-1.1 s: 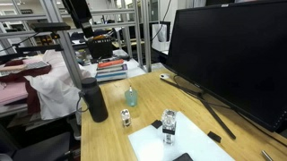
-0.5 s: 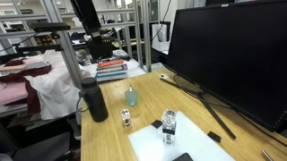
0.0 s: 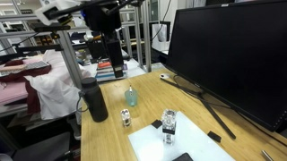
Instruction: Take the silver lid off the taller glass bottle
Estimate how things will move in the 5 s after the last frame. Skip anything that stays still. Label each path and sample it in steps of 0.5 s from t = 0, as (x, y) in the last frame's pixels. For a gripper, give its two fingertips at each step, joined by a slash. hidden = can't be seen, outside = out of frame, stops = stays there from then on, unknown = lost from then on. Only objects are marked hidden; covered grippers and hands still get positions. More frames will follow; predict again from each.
gripper: (120, 76)/(114, 63) (131, 92)/(126, 78) (131, 92)/(126, 77) (146, 105)/(141, 88) (160, 114)/(153, 96) (173, 116)/(167, 97) (173, 119)/(172, 99) (171, 124)/(173, 105) (168, 122)/(170, 104) (166, 119)/(168, 102) (168, 119)/(169, 108)

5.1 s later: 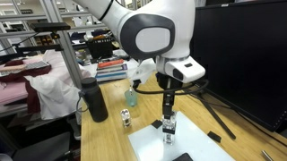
small round silver lid: (170, 113) (170, 112) (170, 108) (164, 101) (146, 106) (133, 125) (129, 144) (130, 149) stops
gripper: (168, 119)/(169, 109) (169, 114)/(170, 111) (168, 113)/(169, 111) (166, 102)/(167, 100) (141, 103)/(141, 101) (131, 127)/(132, 124) (129, 144)/(129, 141) (130, 146)/(130, 144) (133, 149)/(133, 135) (134, 142)/(134, 122) (134, 143)/(134, 122)

